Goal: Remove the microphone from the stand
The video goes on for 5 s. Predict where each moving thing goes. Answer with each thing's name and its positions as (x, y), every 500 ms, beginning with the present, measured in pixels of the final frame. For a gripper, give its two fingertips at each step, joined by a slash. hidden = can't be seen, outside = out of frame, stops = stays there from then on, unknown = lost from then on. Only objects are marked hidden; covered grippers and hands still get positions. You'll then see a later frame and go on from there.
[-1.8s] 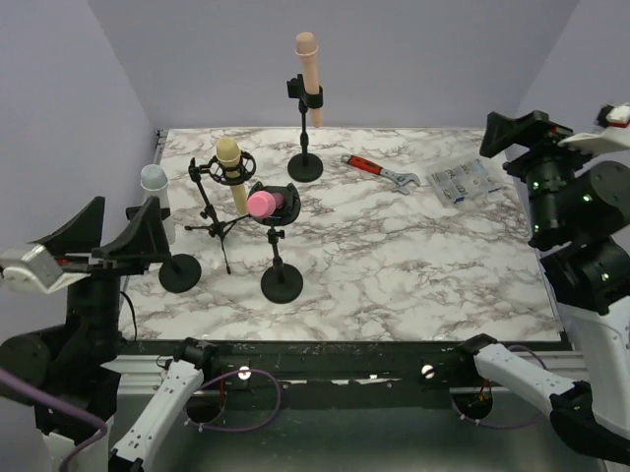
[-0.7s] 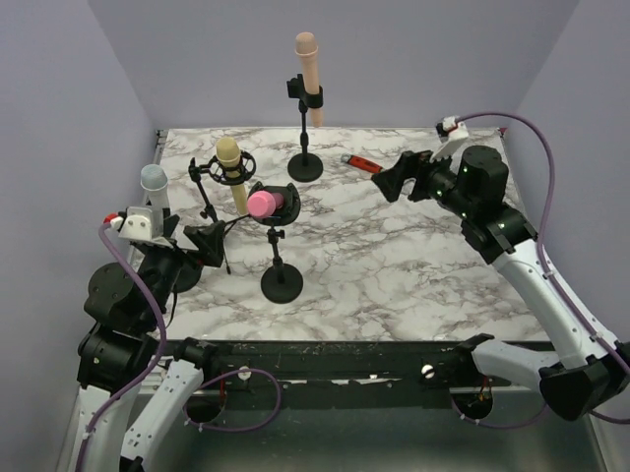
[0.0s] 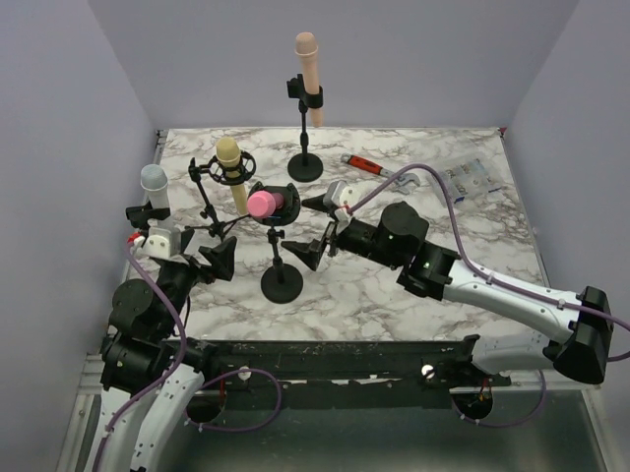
pink microphone: (268, 203) (268, 203) (268, 202) (269, 200) (270, 199) (279, 194) (332, 174) (392, 147) (408, 156) (395, 199) (398, 215)
robot's right gripper: (282, 241)/(301, 202) (264, 226)/(284, 188) (256, 213)/(274, 181) (255, 205)/(267, 184) (251, 208)/(261, 190) (259, 194)/(271, 175) (323, 166)/(341, 151) (393, 138)/(411, 136) (400, 140)/(415, 141) (387, 191)/(397, 199) (401, 209)/(405, 222)

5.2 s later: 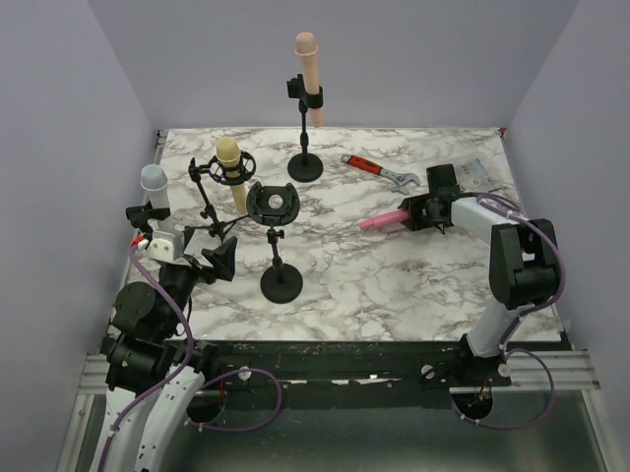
robot's left gripper: (195, 228)/(235, 236) (195, 228)/(235, 236) (195, 228)/(235, 236) (195, 228)/(235, 236) (195, 228)/(235, 236) (195, 227)/(235, 235) (209, 225)/(247, 237) (230, 225)/(263, 243) (227, 225)/(261, 242) (197, 226)/(237, 235) (191, 228)/(232, 234)
robot's right gripper: (402, 210)/(404, 222) (396, 210)/(399, 222) (396, 209)/(399, 222) (395, 202)/(400, 222) (391, 193)/(400, 222) (396, 198)/(413, 224) (312, 239)/(328, 237) (301, 237)/(309, 232) (283, 224)/(295, 227) (269, 221)/(283, 226) (265, 224)/(277, 227)

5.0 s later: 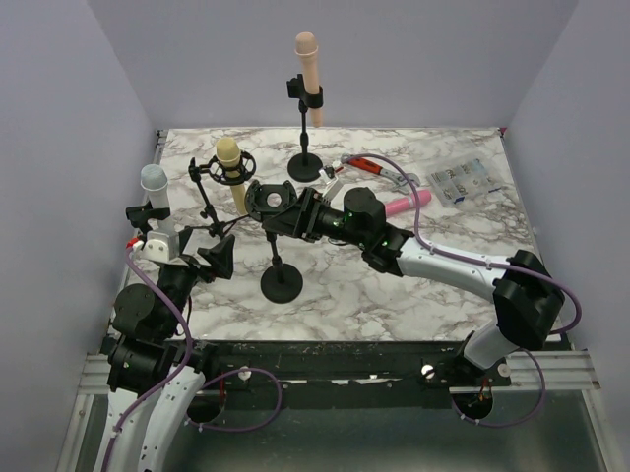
black round-base stand with shock mount: (277, 243) (277, 244) (277, 253) (278, 254) (279, 258) stops
robot's left gripper: (191, 228)/(232, 234) (191, 228)/(232, 234) (192, 227)/(232, 233) (194, 227)/(233, 232) (194, 226)/(234, 232) (194, 226)/(234, 232) (180, 225)/(221, 225) (123, 204)/(172, 190) (139, 193)/(186, 179) (128, 188)/(175, 174) (136, 185)/(167, 175)
robot's right gripper: (265, 223)/(277, 227) (268, 228)/(277, 231) (269, 247)/(279, 250) (269, 254)/(286, 256) (277, 254)/(300, 249) (283, 256)/(305, 247) (292, 246)/(316, 235) (308, 239)/(333, 228) (328, 237)/(356, 225) (318, 236)/(346, 223) (321, 235)/(348, 221)

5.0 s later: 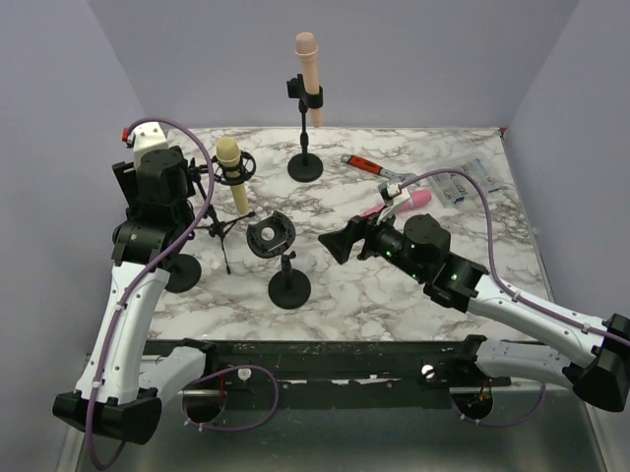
black round-base stand with clip: (166, 251) (167, 251) (181, 260) (193, 264) (198, 265) stops
robot's left gripper: (136, 185)/(167, 175) (137, 190)/(162, 184) (161, 197)/(186, 194) (168, 207)/(194, 205) (172, 208)/(207, 205) (152, 207)/(203, 206) (119, 239)/(170, 236) (109, 258)/(158, 253) (137, 260)/(181, 254) (155, 253)/(199, 248) (165, 242)/(211, 241)
robot's right gripper: (321, 235)/(348, 221) (320, 235)/(348, 222) (315, 239)/(342, 227) (314, 241)/(341, 228) (304, 238)/(329, 223) (267, 231)/(293, 212) (205, 229)/(240, 213) (177, 216)/(215, 205) (181, 217)/(201, 209) (186, 220)/(200, 207) (203, 220)/(212, 208)

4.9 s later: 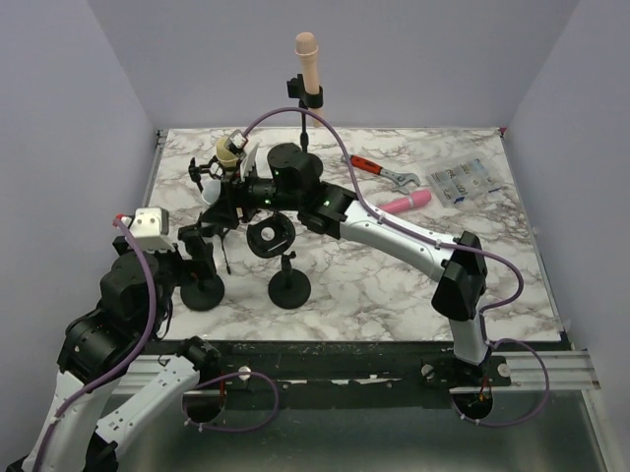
white microphone: (207, 213) (217, 210) (217, 210) (218, 211) (253, 194) (289, 182) (342, 173) (366, 183) (387, 213) (395, 240) (396, 239)
robot's left gripper: (165, 245)/(210, 243) (187, 229)/(226, 239) (193, 230)/(219, 239) (197, 234)/(205, 237) (190, 237)/(200, 240) (174, 238)/(199, 241) (159, 235)/(205, 240) (145, 225)/(195, 228) (159, 229)/(207, 236) (160, 233)/(208, 240) (163, 234)/(210, 241)
robot's right gripper: (201, 220)/(211, 208) (212, 219)/(219, 208) (212, 220)/(219, 208) (214, 220)/(222, 209) (245, 188)/(260, 180) (284, 175)/(300, 168) (337, 166)/(357, 161) (355, 178)/(376, 176) (398, 186)/(412, 195) (404, 220)/(409, 235) (421, 222)/(421, 238)

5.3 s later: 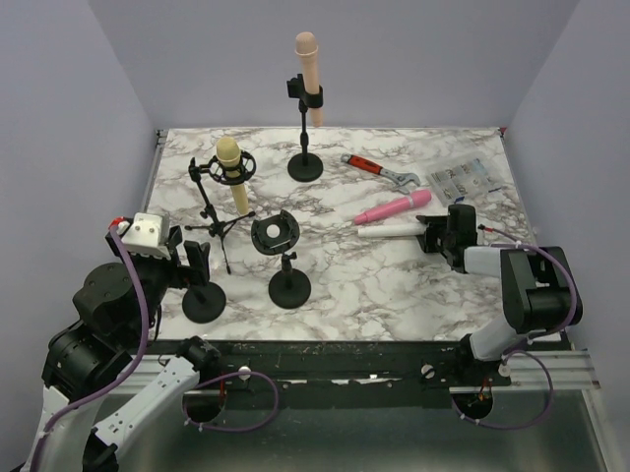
white microphone: (398, 230) (398, 227) (398, 229) (398, 220) stops
robot's left gripper: (161, 236)/(208, 243) (162, 236)/(209, 243) (163, 236)/(210, 244) (164, 236)/(210, 244) (171, 235)/(215, 242) (172, 243)/(199, 243) (179, 243)/(201, 236) (193, 261)/(208, 249) (184, 270)/(204, 254) (157, 231)/(195, 215) (156, 196)/(200, 187)
robot's right gripper: (420, 219)/(419, 234) (419, 216)/(418, 232) (419, 218)/(418, 233) (419, 215)/(418, 237) (419, 211)/(422, 236) (421, 207)/(426, 230) (420, 207)/(426, 230) (419, 208)/(425, 231) (417, 209)/(424, 232) (409, 206)/(420, 226) (394, 189)/(413, 207)

